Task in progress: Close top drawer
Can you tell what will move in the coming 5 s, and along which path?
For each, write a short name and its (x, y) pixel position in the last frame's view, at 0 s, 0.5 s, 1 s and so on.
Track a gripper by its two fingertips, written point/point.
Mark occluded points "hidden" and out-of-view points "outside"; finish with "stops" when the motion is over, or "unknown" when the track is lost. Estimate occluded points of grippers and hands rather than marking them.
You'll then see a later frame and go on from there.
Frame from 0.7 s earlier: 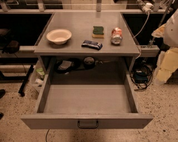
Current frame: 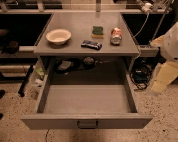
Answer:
gray drawer with black handle: (87, 92) (87, 92) (87, 92) (87, 92) (87, 92) (87, 92) (87, 92) (87, 92) (87, 92) (87, 89) (87, 87)
robot gripper: (151, 44)/(153, 94) (144, 61)/(143, 109) (137, 80)/(135, 118) (133, 98)/(132, 113) (130, 111)/(131, 115) (130, 112)/(131, 115) (130, 116)/(131, 120) (129, 122)/(129, 125) (124, 123)/(125, 127) (118, 121)/(119, 126) (114, 116)/(115, 126)

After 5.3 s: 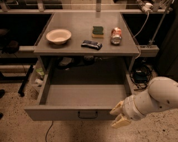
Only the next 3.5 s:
gray drawer with black handle: (87, 86) (87, 79) (88, 72) (88, 71) (88, 70) (88, 68) (88, 65) (88, 61)
robot gripper: (110, 113)/(112, 126) (110, 103)/(112, 128) (109, 93)/(111, 130) (108, 91)/(109, 115) (106, 89)/(107, 100) (105, 85)/(105, 90) (106, 78)/(105, 92) (107, 72)/(104, 94)

